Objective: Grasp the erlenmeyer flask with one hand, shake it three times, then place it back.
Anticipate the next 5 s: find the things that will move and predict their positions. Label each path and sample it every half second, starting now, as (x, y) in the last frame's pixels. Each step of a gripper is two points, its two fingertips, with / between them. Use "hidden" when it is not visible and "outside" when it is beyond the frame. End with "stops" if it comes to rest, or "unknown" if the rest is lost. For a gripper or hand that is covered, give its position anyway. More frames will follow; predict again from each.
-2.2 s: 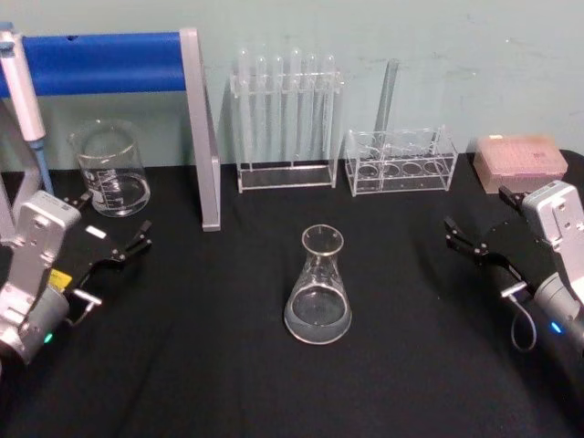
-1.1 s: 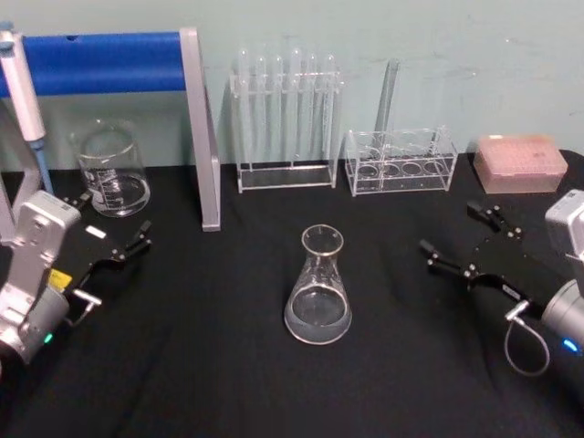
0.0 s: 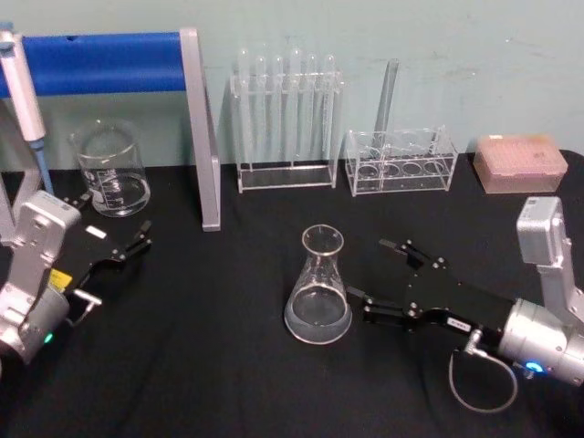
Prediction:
glass erlenmeyer flask: (318, 288) (318, 288) (318, 288) (318, 288) (318, 288) (319, 288) (320, 287) (323, 283) (355, 221) (377, 190) (344, 201)
robot's right gripper: (353, 293)/(384, 248) (321, 287)/(351, 245) (306, 276)/(337, 236) (304, 274)/(336, 235) (304, 274)/(336, 234) (309, 266)/(329, 240) (312, 262)/(327, 244) (316, 257)/(331, 240) (355, 180)/(376, 169) (386, 154)/(411, 145) (343, 169)/(367, 157)

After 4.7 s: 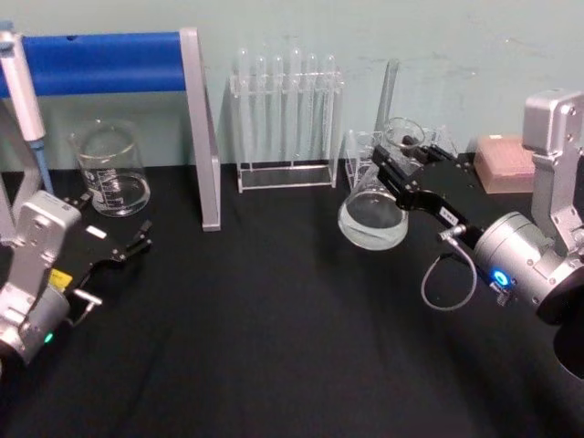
glass erlenmeyer flask: (381, 188) (331, 205) (347, 197) (426, 179) (423, 183) (324, 205) (379, 192) (449, 187) (424, 187) (344, 195) (357, 189)
robot's right gripper: (382, 155)/(406, 146) (317, 177)/(340, 164) (339, 164)/(364, 152) (452, 145)/(480, 139) (419, 150)/(446, 142) (319, 174)/(343, 160) (384, 158)/(409, 148) (479, 150)/(508, 144) (437, 152)/(465, 145) (332, 166)/(356, 153) (353, 156)/(377, 144)

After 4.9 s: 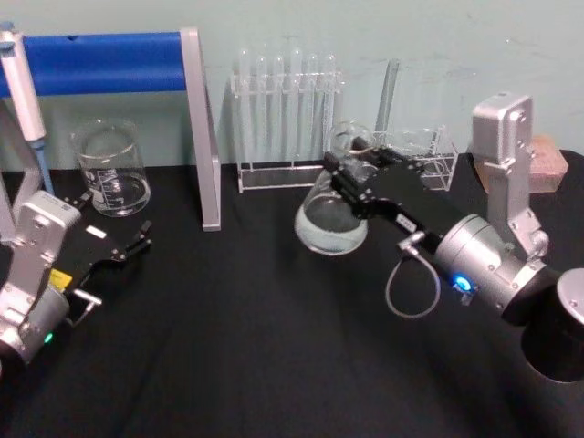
glass erlenmeyer flask: (337, 192) (439, 178) (399, 185) (358, 192) (341, 205) (332, 223) (329, 250) (327, 265) (324, 276) (322, 281) (323, 284)
robot's right gripper: (335, 160)/(359, 148) (443, 145)/(470, 138) (463, 148)/(491, 141) (360, 160)/(383, 148) (329, 171)/(351, 157) (325, 193)/(345, 177) (322, 227)/(339, 208) (319, 242)/(335, 223) (315, 251)/(331, 232) (313, 257)/(329, 238) (313, 258)/(329, 240)

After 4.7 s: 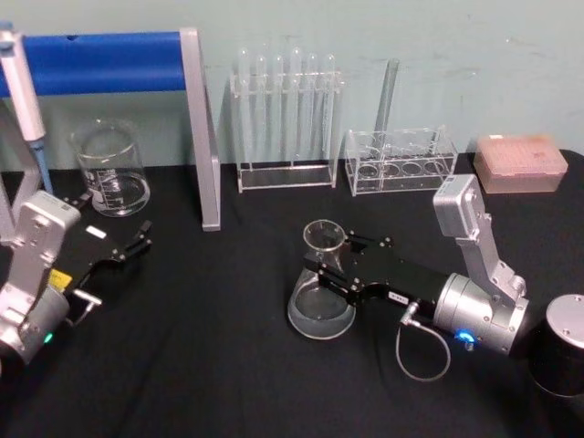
robot's right gripper: (313, 258)/(328, 239) (314, 259)/(329, 240) (315, 261)/(331, 242) (315, 262)/(331, 243) (315, 262)/(331, 243) (308, 272)/(338, 236) (307, 274)/(341, 233) (318, 273)/(352, 230) (365, 282)/(399, 239) (436, 224)/(485, 197) (445, 206)/(498, 189)

